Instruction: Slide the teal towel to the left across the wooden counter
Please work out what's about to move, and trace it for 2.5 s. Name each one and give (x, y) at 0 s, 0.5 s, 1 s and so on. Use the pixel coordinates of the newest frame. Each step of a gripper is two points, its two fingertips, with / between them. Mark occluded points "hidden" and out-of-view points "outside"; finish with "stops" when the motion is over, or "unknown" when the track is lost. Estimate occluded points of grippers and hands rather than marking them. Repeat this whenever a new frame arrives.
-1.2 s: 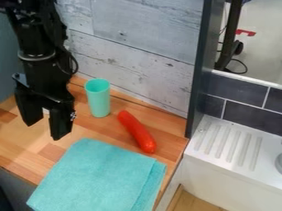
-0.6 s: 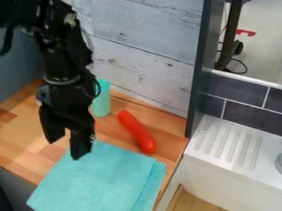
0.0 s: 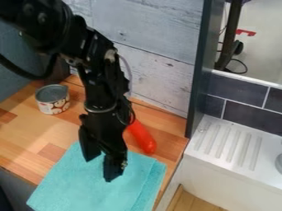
teal towel: (101, 186) (99, 185) (88, 180) (73, 175) (54, 170) (41, 165)
black robot gripper: (92, 158)/(113, 178) (88, 181)/(109, 200) (75, 176)/(94, 194) (59, 172)/(77, 188) (39, 164)/(57, 181) (25, 156)/(44, 174)

